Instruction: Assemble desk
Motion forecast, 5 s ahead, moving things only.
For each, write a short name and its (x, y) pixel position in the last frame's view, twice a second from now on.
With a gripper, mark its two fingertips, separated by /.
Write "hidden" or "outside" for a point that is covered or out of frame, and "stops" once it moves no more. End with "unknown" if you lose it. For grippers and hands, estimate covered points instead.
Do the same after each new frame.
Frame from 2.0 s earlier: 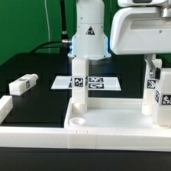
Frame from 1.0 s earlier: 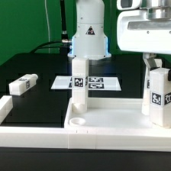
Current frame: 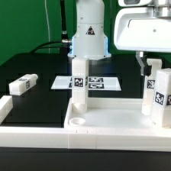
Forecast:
gripper: (150, 76)/outside (149, 79)/outside (153, 80)/outside (159, 80)/outside (159, 79)/outside (159, 80)/outside (160, 79)/outside (155, 78)/outside (153, 80)/outside (151, 84)/outside (159, 84)/outside

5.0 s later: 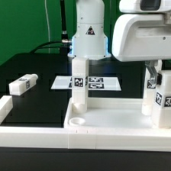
gripper: (159, 84)/outside (157, 84)/outside (159, 83)/outside (161, 82)/outside (162, 82)/outside (154, 81)/outside (151, 83)/outside (150, 84)/outside (153, 84)/outside (160, 83)/outside (157, 83)/outside

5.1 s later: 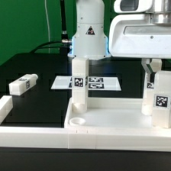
white desk leg: (162, 100) (162, 100) (162, 100) (163, 100) (163, 100) (163, 100) (164, 100) (164, 100) (161, 100) (154, 99) (149, 98)
white desk top: (121, 118) (121, 118) (121, 118) (121, 118) (121, 118) (121, 118) (121, 117) (121, 117) (118, 116) (114, 114) (111, 113)
white desk leg: (80, 85) (80, 85) (80, 85) (80, 85) (80, 85) (80, 85) (80, 85) (80, 84) (81, 83) (81, 81) (80, 81)
white desk leg: (151, 87) (151, 87) (151, 87) (151, 87) (151, 87) (151, 87) (152, 87) (152, 87) (151, 87) (150, 87) (147, 86)
gripper: (157, 83)/outside (158, 82)/outside (158, 81)/outside (152, 80)/outside (151, 82)/outside (154, 83)/outside (155, 84)/outside (160, 83)/outside (158, 83)/outside (147, 82)/(163, 84) (136, 80)/(161, 85)

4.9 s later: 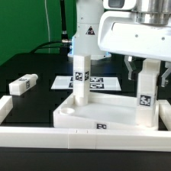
white desk leg: (147, 99) (158, 94) stops
white desk leg: (82, 80) (72, 83) stops
white desk leg: (149, 87) (141, 83) stops
gripper: (140, 81)/(156, 84) (134, 67)/(169, 72) (91, 42)/(125, 43) (94, 43)/(128, 44) (48, 44)/(76, 44) (35, 45)/(62, 45) (14, 57)/(37, 59) (12, 63)/(36, 65) (11, 69)/(31, 70) (12, 71)/(32, 71) (6, 74)/(27, 76)

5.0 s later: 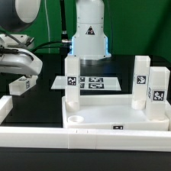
white desk leg: (23, 84) (23, 84) (23, 84) (23, 84) (23, 84) (22, 84) (26, 73) (26, 69) (27, 65) (24, 70) (27, 71)
gripper: (6, 74)/(27, 76) (1, 75)/(23, 77) (3, 73)/(25, 75) (2, 75)/(24, 78) (3, 82)/(24, 85) (9, 83)/(19, 84) (12, 76)/(21, 77) (15, 64)/(25, 65) (14, 60)/(25, 61) (13, 60)/(23, 62) (20, 55)/(32, 56)

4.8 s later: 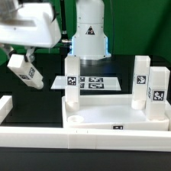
white desk leg: (26, 72) (29, 71) (33, 71) (43, 70) (54, 69) (60, 69) (68, 74) (74, 84) (76, 88) (77, 91) (78, 93)
gripper: (14, 61)/(25, 62) (20, 56)/(32, 57) (28, 50)/(41, 51) (39, 48)/(53, 49) (41, 45)/(56, 46) (55, 45)/(71, 45) (60, 48)/(75, 49) (69, 60)/(85, 61) (70, 66)/(86, 67) (72, 72)/(87, 73) (67, 72)/(93, 75)

